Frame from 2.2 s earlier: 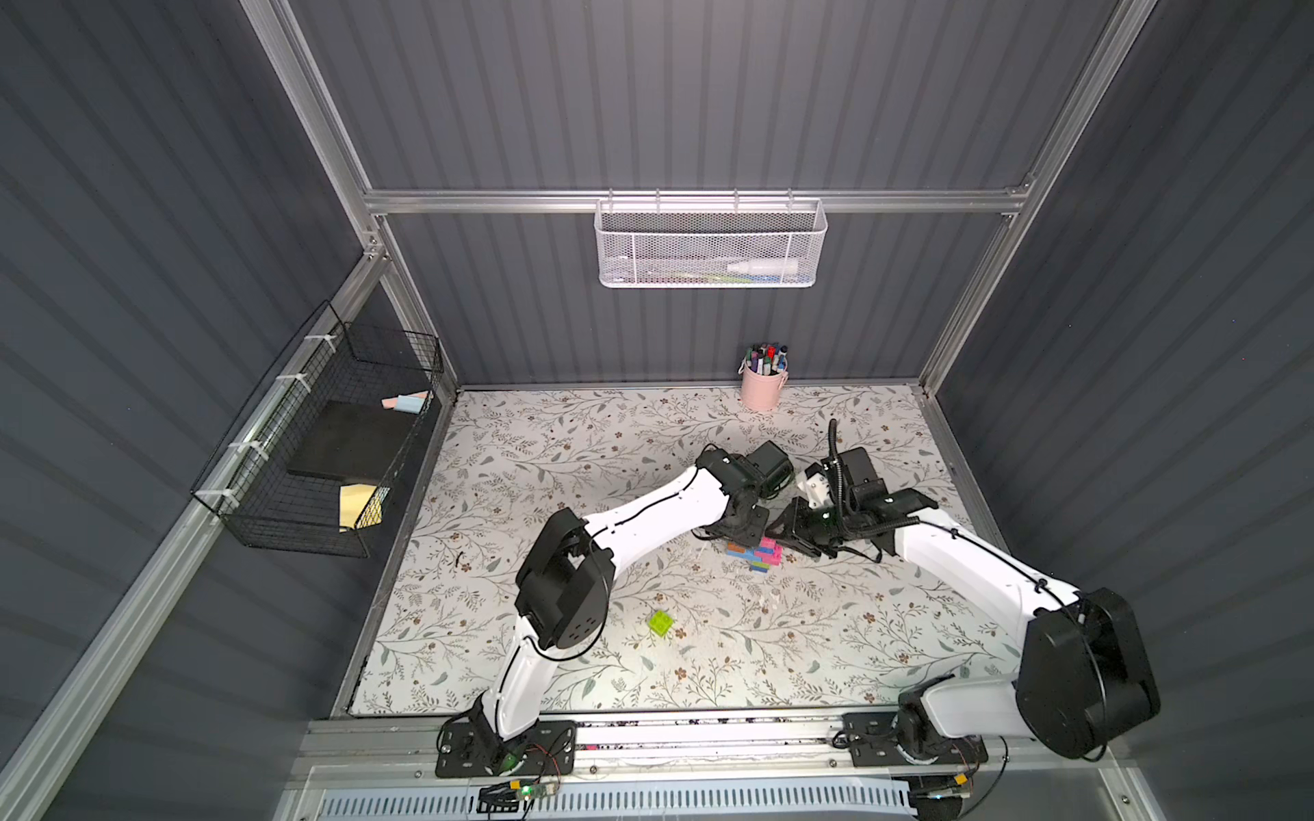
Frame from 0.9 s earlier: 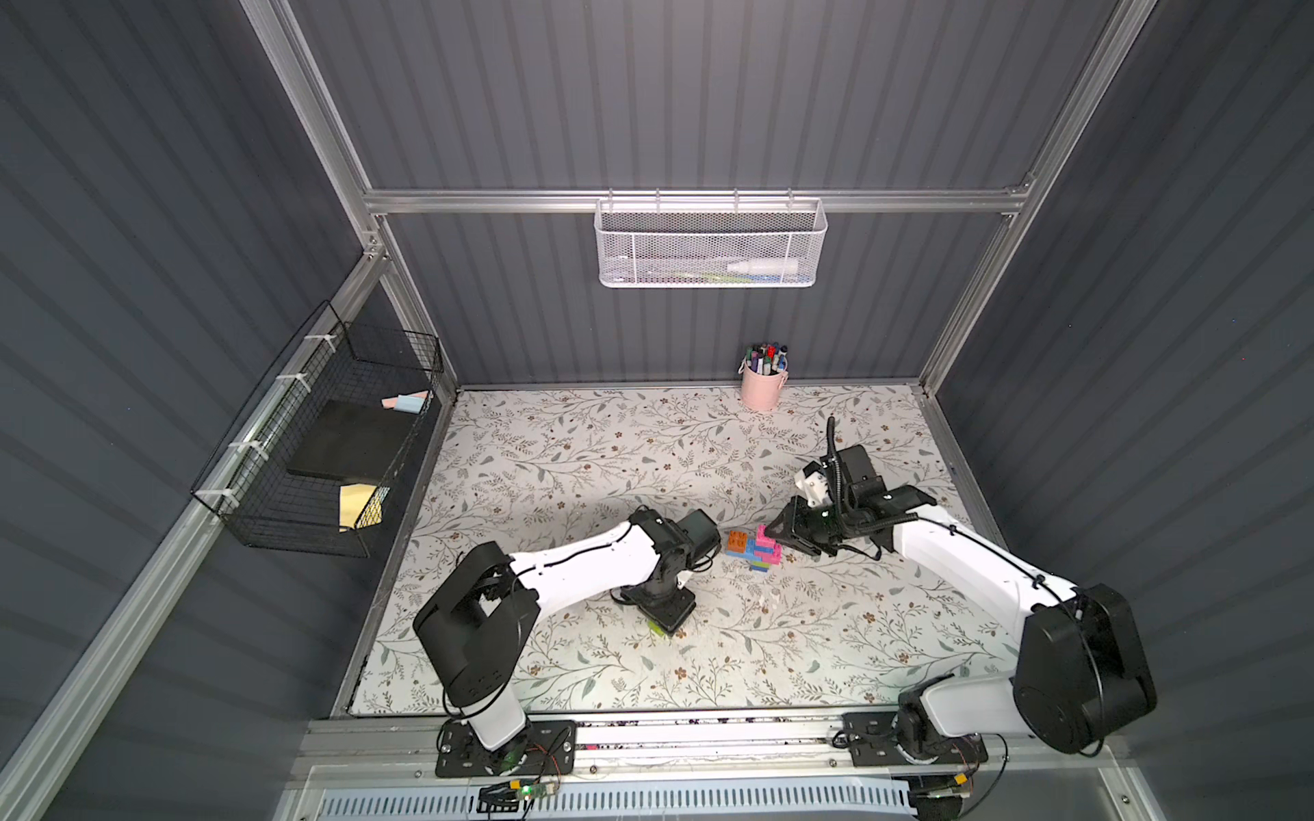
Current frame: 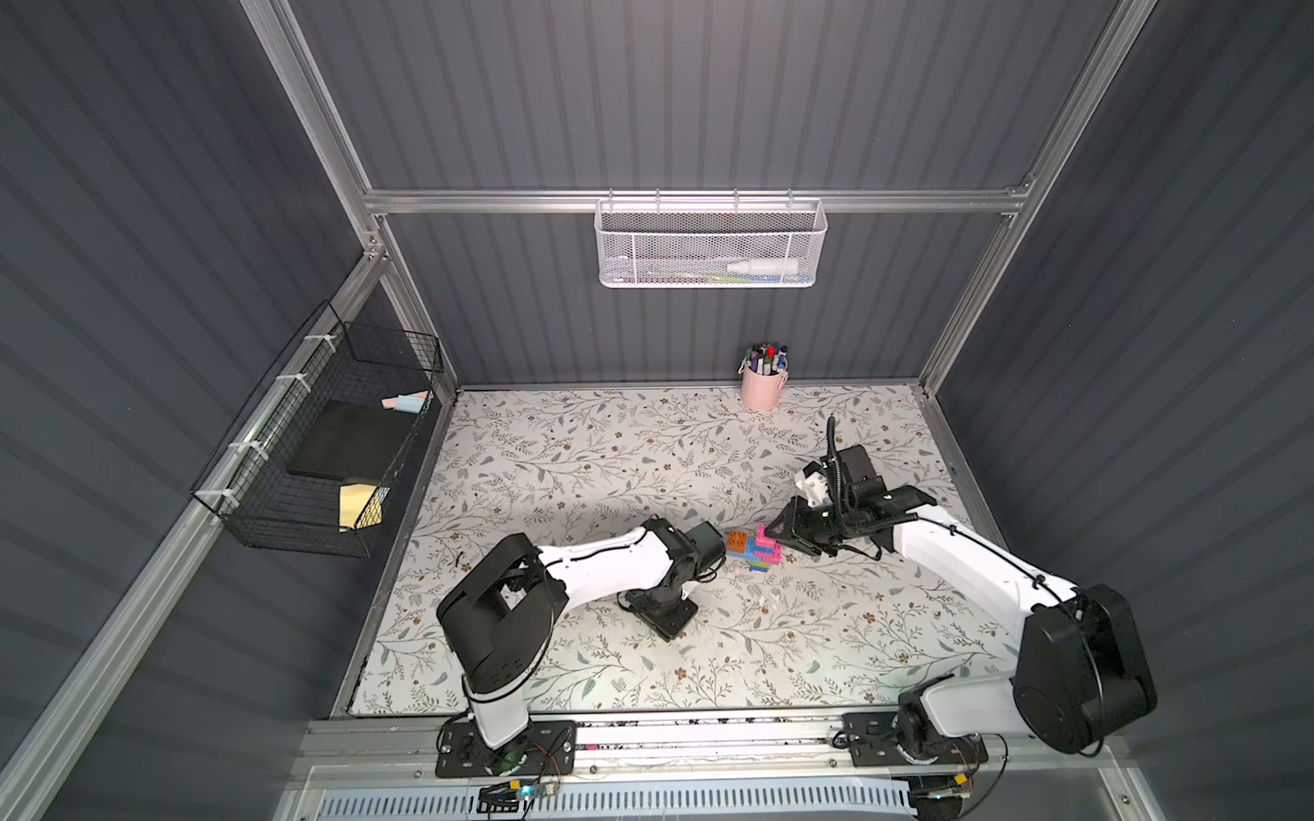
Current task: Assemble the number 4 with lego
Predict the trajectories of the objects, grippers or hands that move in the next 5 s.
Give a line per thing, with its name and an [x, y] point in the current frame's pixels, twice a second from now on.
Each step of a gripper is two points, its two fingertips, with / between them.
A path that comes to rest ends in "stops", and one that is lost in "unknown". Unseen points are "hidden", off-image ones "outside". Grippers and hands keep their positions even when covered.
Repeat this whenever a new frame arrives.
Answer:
robot's left gripper: [651, 621]/[668, 637] [655, 623]/[666, 632] [693, 552]/[706, 557] [716, 535]/[729, 538] [728, 531]/[741, 533] stops

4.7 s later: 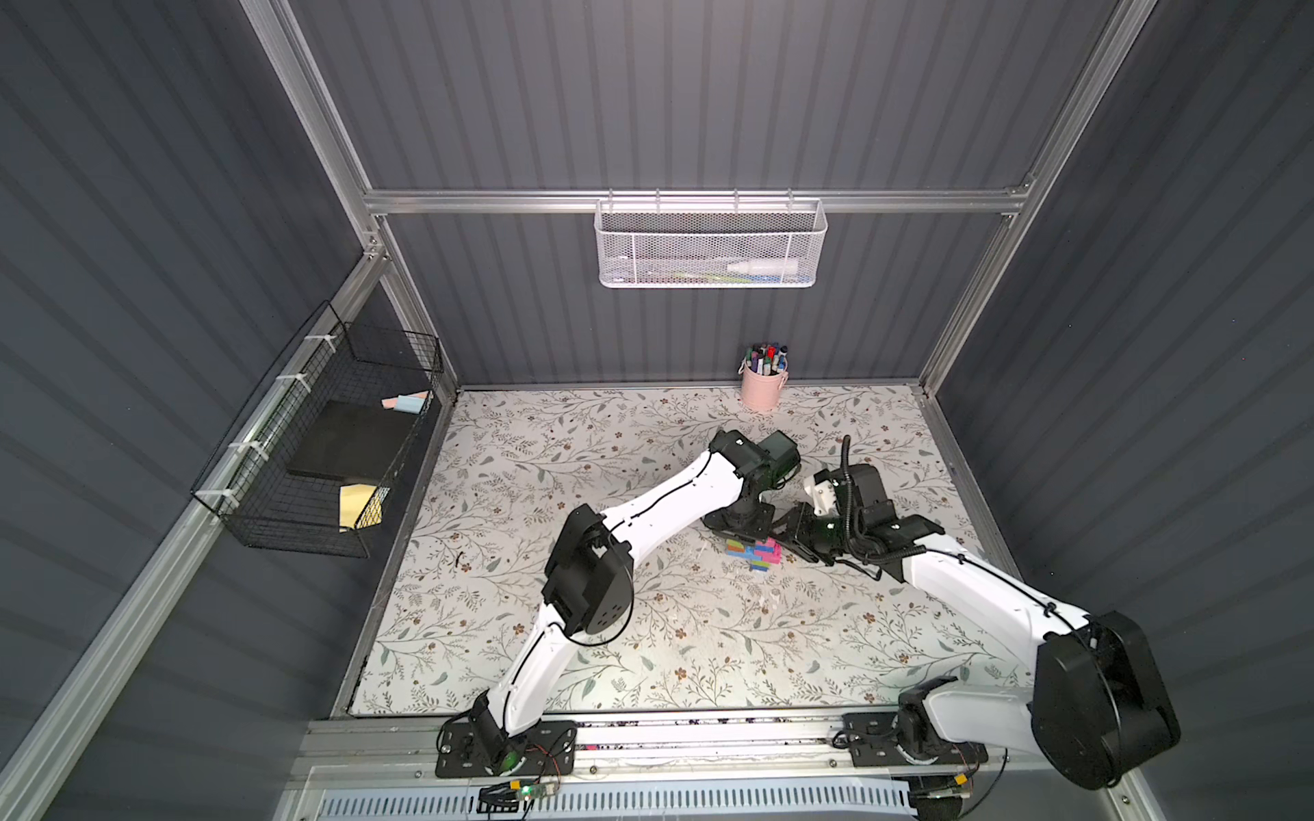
robot's left gripper: [731, 538]/[743, 541] [730, 538]/[743, 541] [730, 538]/[743, 540] [731, 541]/[744, 542] [726, 542]/[747, 544] [717, 532]/[749, 535] [723, 509]/[743, 510] [731, 522]/[739, 523] [738, 535]/[743, 536] [739, 536]/[744, 537] [729, 519]/[755, 525]

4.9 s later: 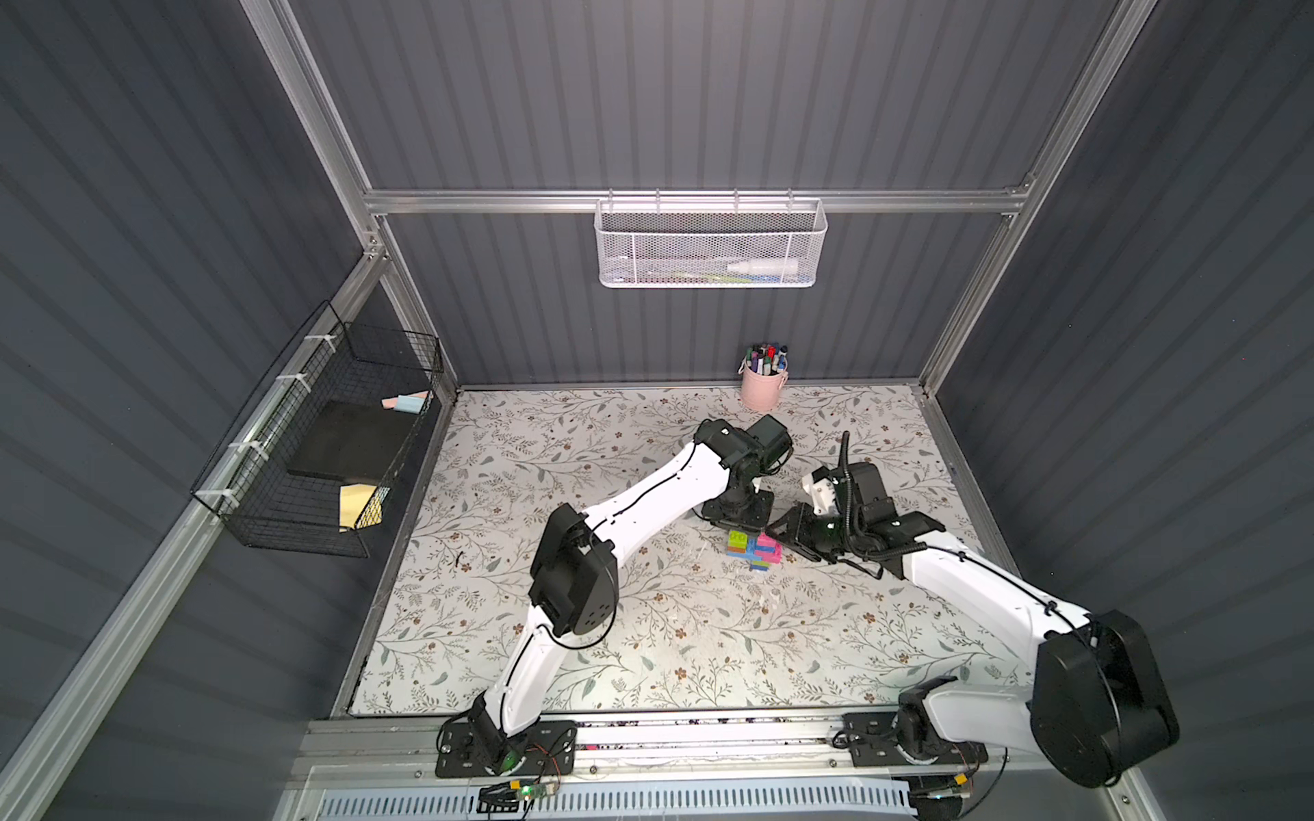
lime green lego brick: [737, 538] [743, 540] [745, 540] [712, 540] [710, 540] [714, 535] stops
multicolored lego assembly: [753, 550] [760, 552] [762, 552] [737, 546] [737, 546] [737, 547] [734, 544] [728, 546] stops
robot's left gripper: [732, 527]/[753, 532] [714, 504]/[743, 509] [702, 505]/[731, 511] [668, 512]/[698, 517] [636, 536]/[666, 538] [635, 531]/[665, 533] [632, 530]/[662, 532] [633, 529]/[663, 530] [630, 527]/[661, 528] [621, 518]/[666, 522] [577, 518]/[628, 528]
robot's right gripper: [768, 535]/[780, 542] [773, 538]/[798, 551] [778, 531]/[810, 544] [753, 545]/[787, 543] [736, 541]/[769, 527] [730, 559]/[753, 545] [729, 555]/[744, 547] [719, 562]/[732, 560] [721, 563]/[745, 561] [739, 547]/[779, 542] [794, 504]/[841, 506]

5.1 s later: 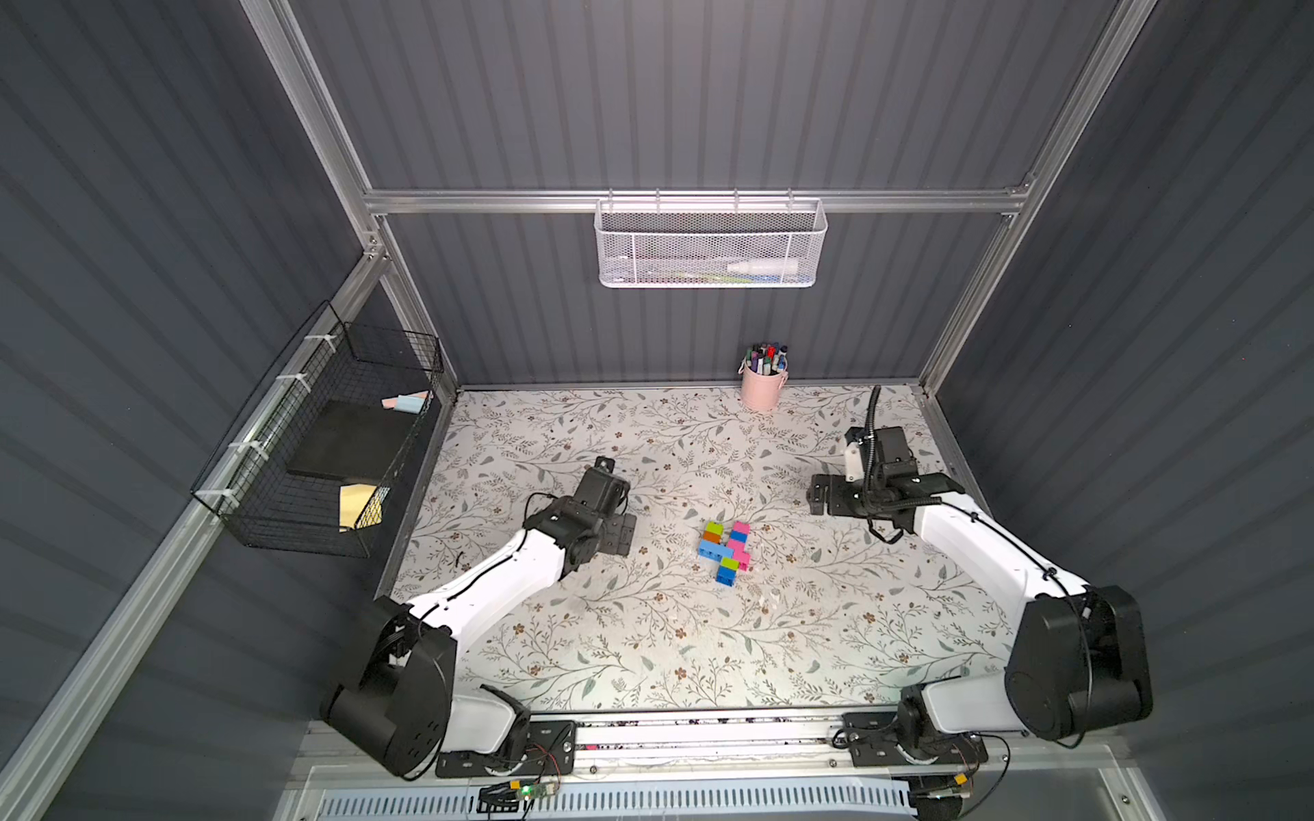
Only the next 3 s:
robot's left gripper: [568, 515]/[619, 526] [524, 510]/[574, 515] stops
robot's right gripper: [808, 495]/[856, 499] [852, 496]/[902, 505] stops

